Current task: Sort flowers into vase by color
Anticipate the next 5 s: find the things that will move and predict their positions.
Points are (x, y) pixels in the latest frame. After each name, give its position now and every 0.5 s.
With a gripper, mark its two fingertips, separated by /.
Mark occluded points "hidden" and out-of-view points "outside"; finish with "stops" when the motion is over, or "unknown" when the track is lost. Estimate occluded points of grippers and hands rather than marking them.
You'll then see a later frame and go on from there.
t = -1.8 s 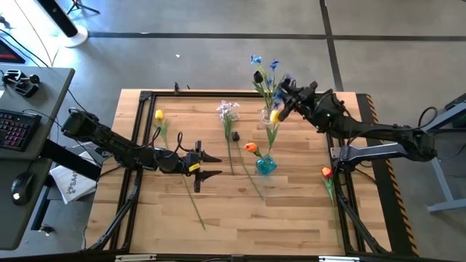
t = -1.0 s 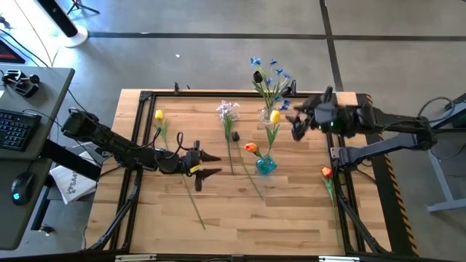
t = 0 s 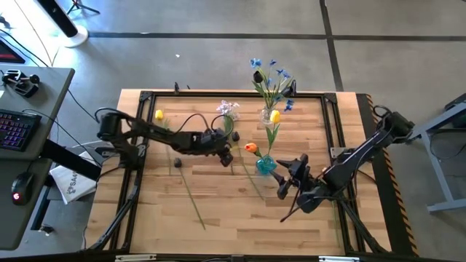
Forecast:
pale lilac flower sprig: (229, 130) (226, 130) (225, 132) (219, 137) (218, 155) (220, 162) (222, 165) (221, 165) (220, 164) (236, 154) (251, 150)
orange-yellow tulip: (256, 153) (256, 153) (256, 153) (256, 153) (256, 153) (256, 153) (256, 153) (262, 156) (269, 160) (272, 165) (272, 168)
robot's left gripper: (226, 144)/(231, 150) (222, 137)/(229, 143) (217, 142)/(217, 142) (207, 141)/(207, 141) (205, 164)/(205, 164) (207, 162)/(208, 168) (208, 163)/(208, 166) (214, 158)/(214, 158) (223, 169)/(223, 169) (247, 151)/(247, 152) (265, 154)/(265, 154)

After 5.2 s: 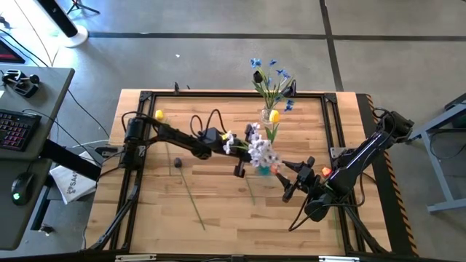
pale lilac flower sprig: (258, 151) (261, 146) (264, 142) (267, 138) stops
robot's left gripper: (269, 156)/(269, 156) (272, 144)/(272, 148) (267, 142)/(266, 147) (262, 144)/(261, 154) (231, 132)/(232, 142) (202, 137)/(206, 146) (200, 147)/(203, 156) (202, 147)/(206, 157) (202, 147)/(206, 157) (210, 143)/(215, 150) (225, 144)/(230, 152)
robot's right gripper: (274, 172)/(281, 162) (274, 172)/(281, 163) (274, 172)/(281, 163) (274, 172)/(281, 163) (274, 172)/(281, 163) (273, 175)/(279, 166) (293, 204)/(301, 199) (324, 207)/(335, 203) (326, 199)/(333, 197) (320, 196)/(327, 194) (292, 191)/(297, 188)

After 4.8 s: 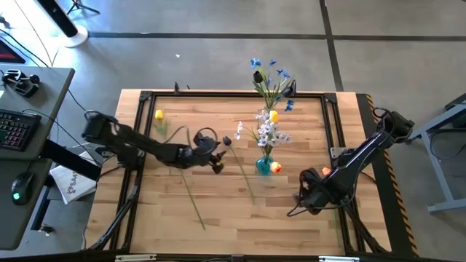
black tulip: (242, 167) (242, 167) (238, 162) (238, 162) (238, 159) (237, 157) (235, 153) (229, 140) (226, 134) stops
robot's left gripper: (220, 144)/(226, 151) (224, 135)/(229, 143) (217, 121)/(222, 128) (219, 138)/(225, 143) (221, 118)/(227, 124) (216, 127)/(223, 133) (226, 135)/(231, 139) (230, 136)/(232, 139) (234, 132)/(234, 132) (232, 126)/(232, 126) (218, 135)/(218, 135)
robot's right gripper: (303, 195)/(309, 192) (288, 187)/(293, 184) (285, 181)/(290, 177) (284, 178)/(288, 174) (283, 179)/(288, 174) (282, 179)/(287, 175) (282, 178)/(286, 174) (282, 179)/(286, 174) (282, 179)/(286, 174) (278, 177)/(282, 172) (270, 198)/(271, 190)

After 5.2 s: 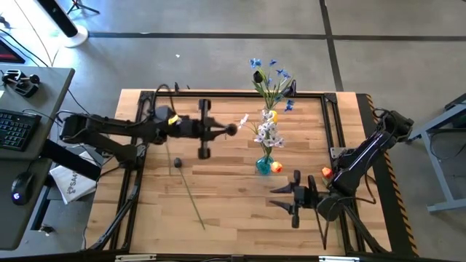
black tulip: (228, 136) (234, 106) (252, 99) (260, 101) (265, 98) (265, 99) (265, 103) (265, 107) stops
robot's left gripper: (231, 128)/(231, 128) (241, 97)/(241, 97) (259, 93)/(259, 93) (264, 95)/(264, 95) (267, 87)/(267, 90) (269, 87)/(268, 93) (265, 79)/(265, 90) (256, 83)/(259, 94) (237, 95)/(239, 106) (216, 109)/(218, 119) (210, 140)/(211, 151)
robot's right gripper: (270, 201)/(270, 192) (270, 197)/(271, 188) (270, 194)/(271, 186) (269, 192)/(271, 185) (269, 191)/(271, 183) (269, 192)/(271, 184) (269, 191)/(271, 183) (269, 191)/(271, 183) (269, 191)/(271, 183) (270, 192)/(271, 184) (274, 204)/(275, 197)

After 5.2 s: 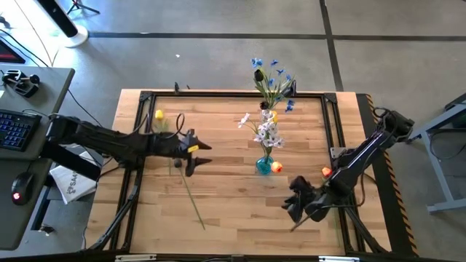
orange tulip with green leaves: (332, 199) (332, 199) (332, 199) (332, 199) (319, 200) (310, 201) (312, 198) (310, 193) (296, 178) (295, 166) (294, 164)
robot's right gripper: (282, 207)/(284, 202) (317, 199)/(320, 198) (331, 191)/(332, 190) (327, 190)/(334, 189) (310, 192)/(315, 190) (306, 195)/(315, 193) (304, 202)/(312, 201) (308, 199)/(309, 199) (290, 184)/(290, 184) (291, 168)/(291, 168) (294, 166)/(294, 166)

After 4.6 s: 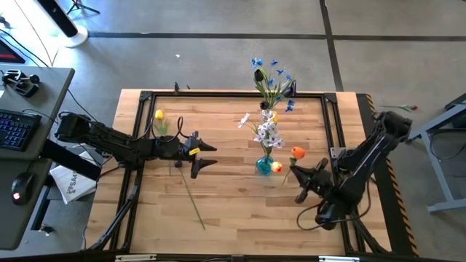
orange tulip with green leaves: (293, 163) (294, 164) (278, 212) (314, 182) (327, 160) (313, 140) (296, 138) (277, 146) (271, 150) (271, 149) (274, 146)
robot's right gripper: (290, 166)/(290, 166) (293, 164)/(293, 164) (276, 204)/(276, 204) (306, 181)/(306, 181) (319, 162)/(319, 162) (306, 143)/(306, 143) (291, 142)/(291, 142) (276, 148)/(276, 148) (270, 153)/(270, 153) (270, 152)/(270, 151) (270, 153)/(274, 144)

